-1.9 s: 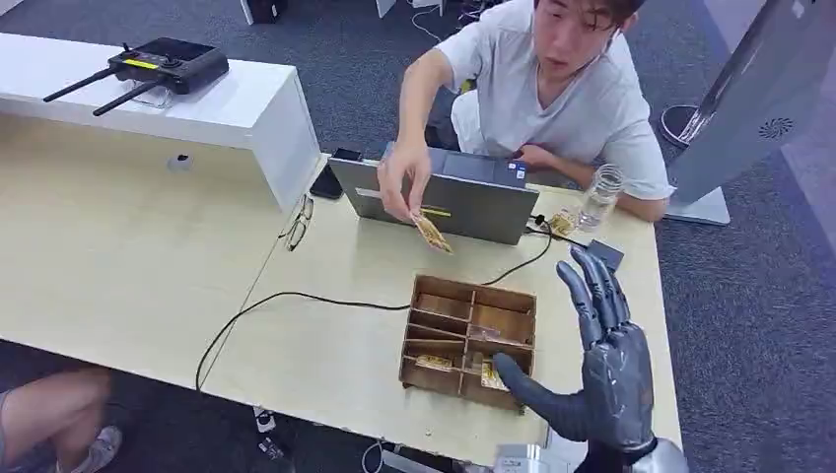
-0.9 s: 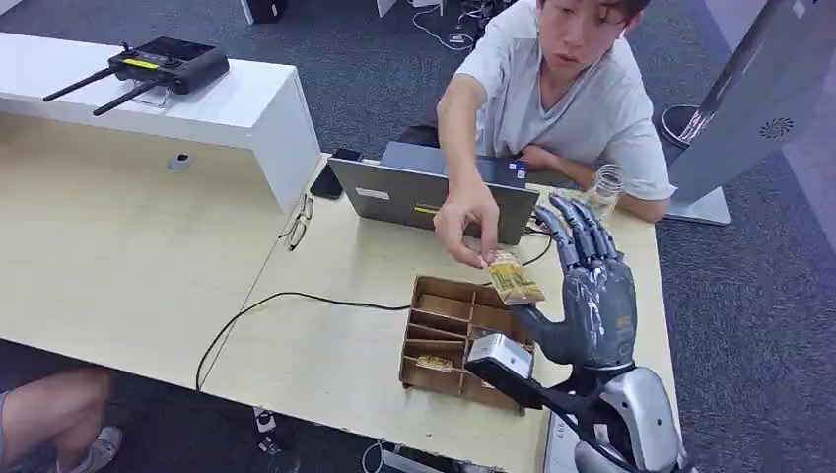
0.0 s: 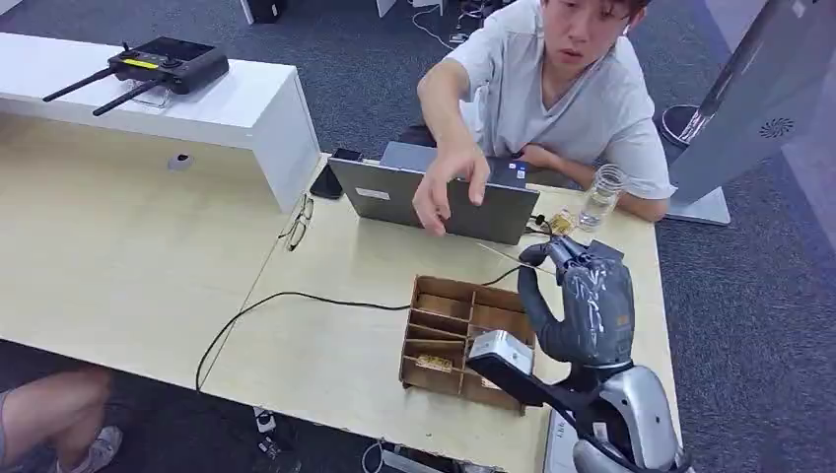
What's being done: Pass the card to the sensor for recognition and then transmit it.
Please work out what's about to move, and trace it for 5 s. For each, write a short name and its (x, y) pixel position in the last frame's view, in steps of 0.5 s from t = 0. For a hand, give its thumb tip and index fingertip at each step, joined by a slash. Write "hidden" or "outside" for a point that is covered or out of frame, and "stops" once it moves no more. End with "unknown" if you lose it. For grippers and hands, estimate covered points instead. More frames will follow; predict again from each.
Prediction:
yellow printed card: (517, 259) (517, 285) (517, 312) (581, 383) (660, 465) (664, 469) (620, 466) (577, 457) (561, 449) (566, 444) (577, 435)
white tool case: hidden hidden hidden hidden hidden hidden hidden (773, 138) (692, 74) hidden hidden
robot hand: (528, 264)/(524, 256) (532, 291)/(531, 279) (537, 319)/(538, 302) (601, 389)/(596, 367) (679, 470)/(667, 442) (679, 471)/(662, 452) (637, 470)/(623, 444) (597, 461)/(590, 430) (578, 452)/(579, 421) (582, 447)/(583, 416) (594, 438)/(594, 408)
human hand on the left: (477, 201)/(441, 233) (486, 171)/(465, 193) (496, 141)/(489, 153) outside outside outside outside outside outside outside outside
passerby's right hand: outside outside outside outside outside outside outside outside (706, 139)/(715, 149) (622, 60)/(628, 72) outside

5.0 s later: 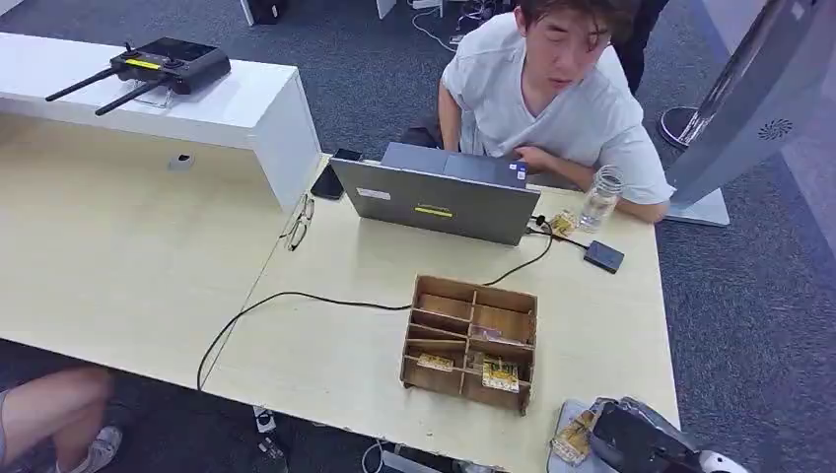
yellow printed card: (577, 435) (583, 429) (588, 422) (588, 414) (588, 407) (591, 408) (595, 410) (584, 375) (562, 291) (565, 241) (532, 222)
robot hand: (594, 438)/(594, 408) (598, 429)/(596, 402) (603, 421)/(597, 397) (603, 412)/(595, 392) (604, 406)/(596, 386) (607, 407)/(600, 384) (612, 409)/(606, 382) (603, 378)/(600, 349) (580, 301)/(583, 278) (577, 256)/(586, 236) (528, 256)/(547, 220)
human hand on the left: outside outside outside outside outside outside outside (492, 118)/(489, 130) (508, 135)/(491, 143) (546, 225)/(514, 228) (532, 215)/(522, 232)
passerby's right hand: outside outside (366, 1)/(372, 7) outside (87, 13)/(97, 20) outside outside outside outside outside outside

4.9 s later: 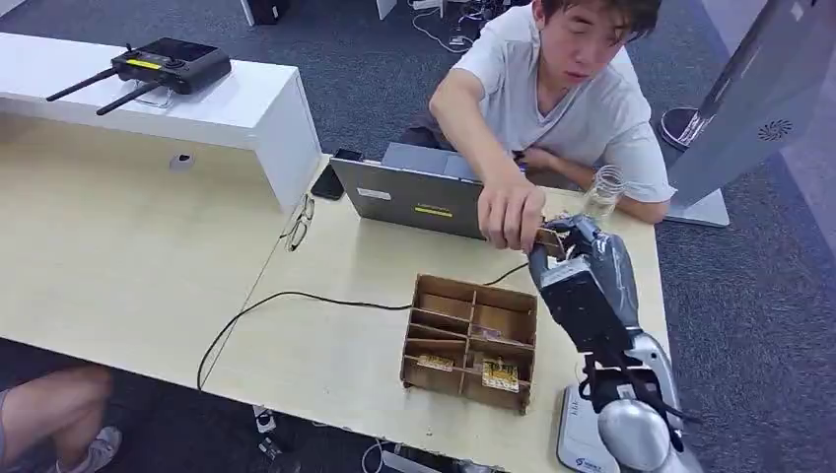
yellow printed card: (538, 239) (509, 154) hidden hidden hidden hidden hidden hidden hidden (509, 144) hidden
robot hand: (538, 250)/(549, 227) (486, 280)/(539, 189) (495, 302)/(538, 201) (490, 329)/(514, 233) (487, 351)/(492, 259) (488, 360)/(486, 274) (490, 360)/(487, 286) (494, 357)/(489, 306) (497, 359)/(490, 308) (499, 362)/(491, 306) (504, 362)/(498, 311)
human hand on the left: (538, 233)/(528, 250) (507, 146)/(499, 159) (524, 141)/(513, 155) (527, 145)/(515, 157) (526, 148)/(515, 159) (527, 149)/(518, 159) (527, 149)/(519, 159) (524, 148)/(518, 159) (518, 139)/(513, 150) (511, 128)/(507, 138) (508, 140)/(501, 150)

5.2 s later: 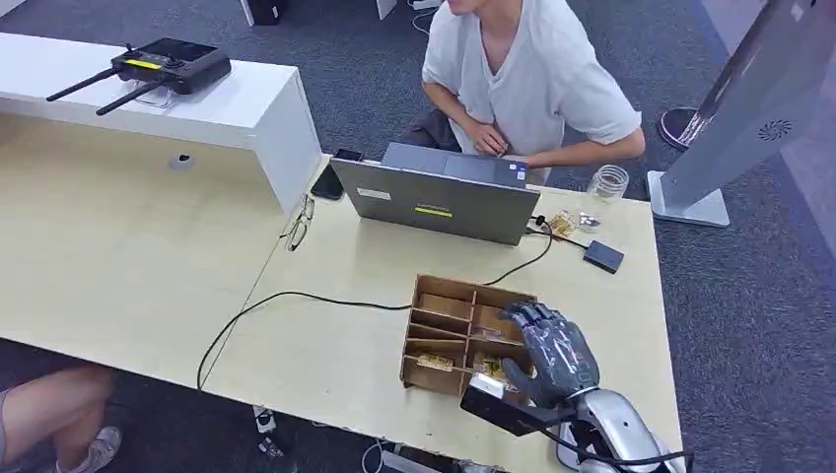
yellow printed card: hidden hidden (466, 102) (466, 107) (465, 114) (464, 120) hidden hidden hidden (478, 133) (480, 133)
pale glossy card: (500, 342) (500, 342) (500, 342) (499, 340) (497, 338) (495, 335) (506, 316) (521, 292) (528, 266) (525, 235) (509, 224)
robot hand: (506, 362)/(500, 314) (507, 361)/(501, 317) (508, 361)/(503, 321) (508, 356)/(504, 324) (507, 350)/(505, 326) (507, 344)/(507, 329) (523, 333)/(523, 320) (543, 321)/(543, 309) (551, 299)/(551, 287) (542, 264)/(542, 251) (511, 254)/(521, 226)
human hand on the left: (507, 145)/(499, 154) (490, 124)/(483, 136) (472, 102)/(467, 119) (466, 104)/(461, 120) (463, 112)/(458, 126) (460, 120)/(455, 132) (465, 125)/(460, 136) (472, 130)/(467, 139) (476, 134)/(472, 141) stops
human hand on the right: (506, 157)/(503, 165) (489, 132)/(483, 144) (472, 108)/(463, 124) (470, 76)/(458, 89) (472, 43)/(458, 50) (474, 9)/(458, 10) (485, 29)/(464, 44) (498, 62)/(470, 95) (513, 108)/(476, 147) (530, 174)/(479, 203) (514, 207)/(476, 199)

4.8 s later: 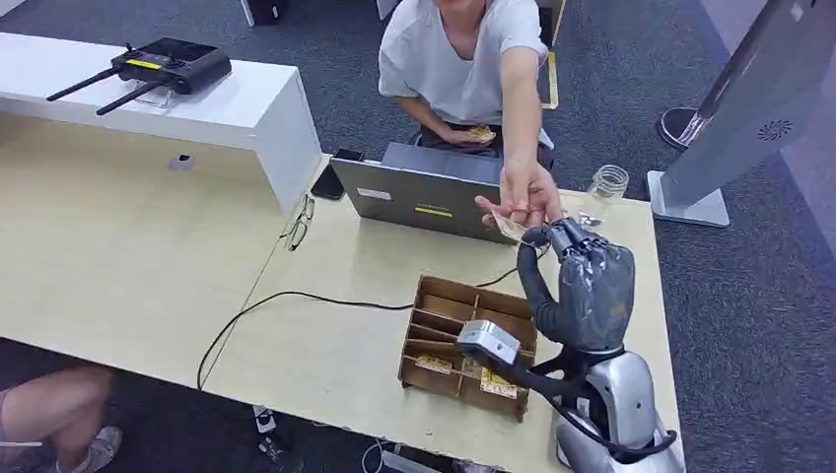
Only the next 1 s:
pale glossy card: (513, 229) (503, 218) (460, 94)
robot hand: (526, 247)/(528, 235) (489, 264)/(511, 212) (462, 281)/(511, 196)
human hand on the right: (519, 209)/(477, 200) (507, 205)/(475, 199) (461, 102)/(453, 115)

